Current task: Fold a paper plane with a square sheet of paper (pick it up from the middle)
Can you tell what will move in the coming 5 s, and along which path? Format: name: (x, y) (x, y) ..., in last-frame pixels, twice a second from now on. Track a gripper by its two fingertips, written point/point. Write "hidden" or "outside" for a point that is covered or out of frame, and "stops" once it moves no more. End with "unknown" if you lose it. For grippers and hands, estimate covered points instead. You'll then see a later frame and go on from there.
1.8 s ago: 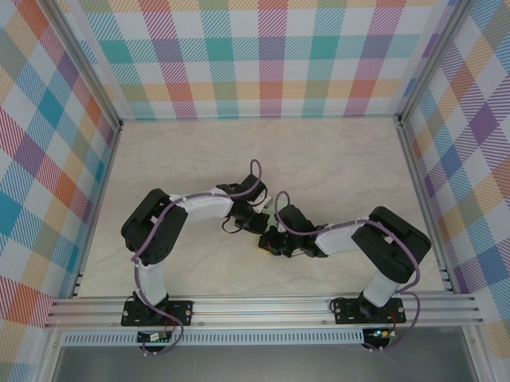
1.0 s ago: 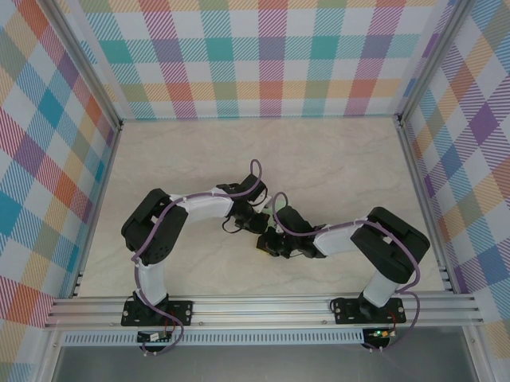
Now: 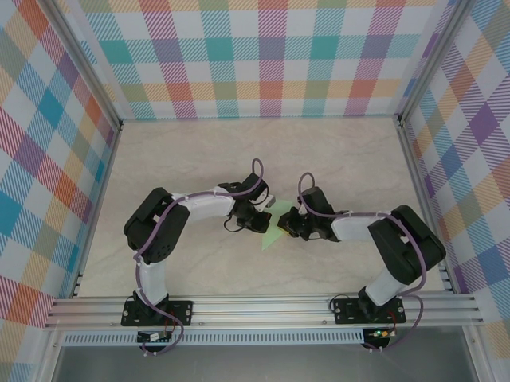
robot's left gripper: (265, 231)/(265, 231) (262, 228)/(269, 230) (259, 224)/(261, 225) (270, 239)/(272, 239) (270, 244)/(271, 243) (270, 244)/(272, 244) (265, 249)/(266, 249) (262, 243)/(264, 242) (266, 238)/(268, 238) stops

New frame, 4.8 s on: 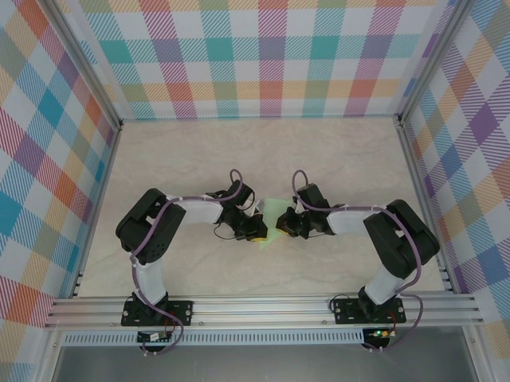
robot's left gripper: (265, 238)/(266, 238) (265, 238)/(266, 238) (265, 238)/(266, 238) (264, 229)/(266, 229) (266, 223)/(268, 222) (265, 223)/(267, 223) (263, 222)/(265, 222) (253, 221)/(259, 220) (246, 234)/(256, 234) (251, 239)/(263, 243) (257, 238)/(269, 243)
robot's right gripper: (276, 228)/(278, 229) (282, 225)/(283, 226) (289, 219)/(291, 220) (290, 214)/(295, 218) (287, 220)/(293, 225) (279, 223)/(286, 228) (273, 221)/(279, 225) (273, 224)/(276, 225) stops

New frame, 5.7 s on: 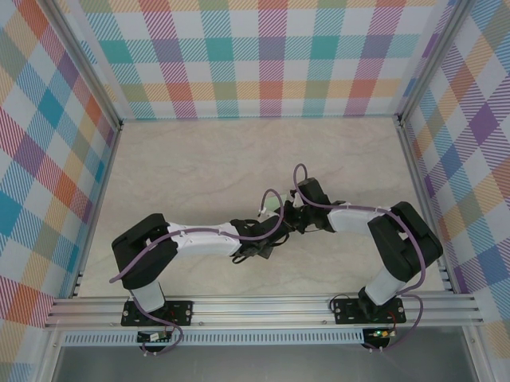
robot's left gripper: (258, 238)/(264, 241) (259, 238)/(261, 239) (259, 237)/(261, 237) (257, 235)/(262, 237) (257, 235)/(263, 238) (261, 236)/(264, 237) (269, 234)/(270, 235) (260, 239)/(261, 239) (257, 238)/(258, 238) stops
robot's right gripper: (271, 221)/(274, 222) (273, 221)/(277, 223) (273, 218)/(280, 223) (269, 218)/(275, 223) (269, 218)/(276, 223) (270, 217)/(277, 222) (281, 214)/(290, 221) (282, 212)/(289, 217) (275, 220)/(279, 223) (264, 221)/(267, 223) (261, 219)/(264, 221)

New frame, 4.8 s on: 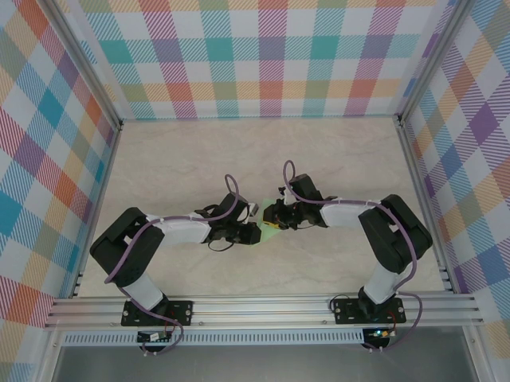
robot's right gripper: (262, 220)/(265, 222) (261, 218)/(264, 220) (261, 217)/(265, 219) (266, 214)/(270, 216) (266, 218)/(270, 220) (261, 215)/(264, 217) (263, 217)/(265, 218) (263, 212)/(267, 215) (261, 209)/(264, 212) (258, 212)/(262, 214) (258, 212)/(261, 214)

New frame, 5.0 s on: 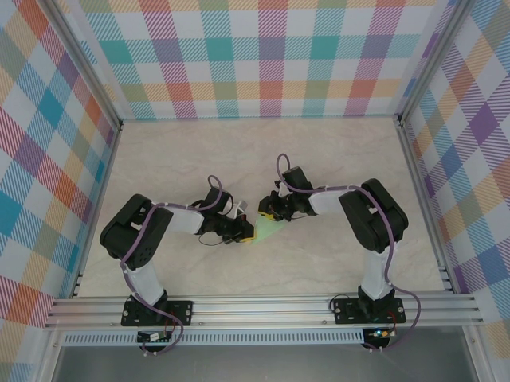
robot's left gripper: (255, 236)/(255, 236) (250, 237)/(253, 235) (249, 239)/(254, 236) (249, 239)/(253, 238) (249, 227)/(252, 227) (260, 233)/(262, 232) (257, 242)/(260, 241) (257, 242)/(259, 242) (252, 241)/(253, 241) (262, 229)/(264, 229) (257, 238)/(259, 238)

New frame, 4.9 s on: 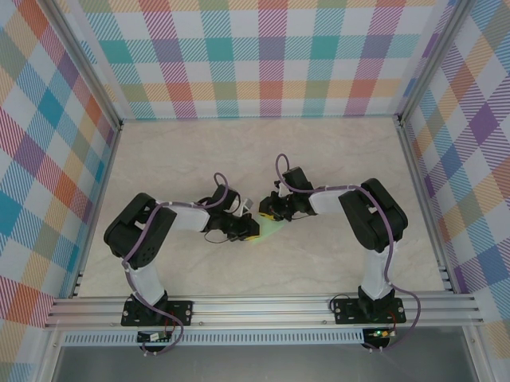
robot's left gripper: (259, 236)/(261, 236) (251, 244)/(253, 244) (261, 224)/(263, 224) (260, 231)/(261, 231) stops
robot's right gripper: (258, 213)/(261, 215) (258, 213)/(261, 215) (258, 212)/(261, 215) (258, 212)/(261, 214) (264, 211)/(265, 212) (262, 220)/(263, 220) (272, 210)/(273, 211) (277, 204)/(278, 205) (281, 199)/(283, 201) (289, 190)/(291, 192) (274, 200)/(276, 201)

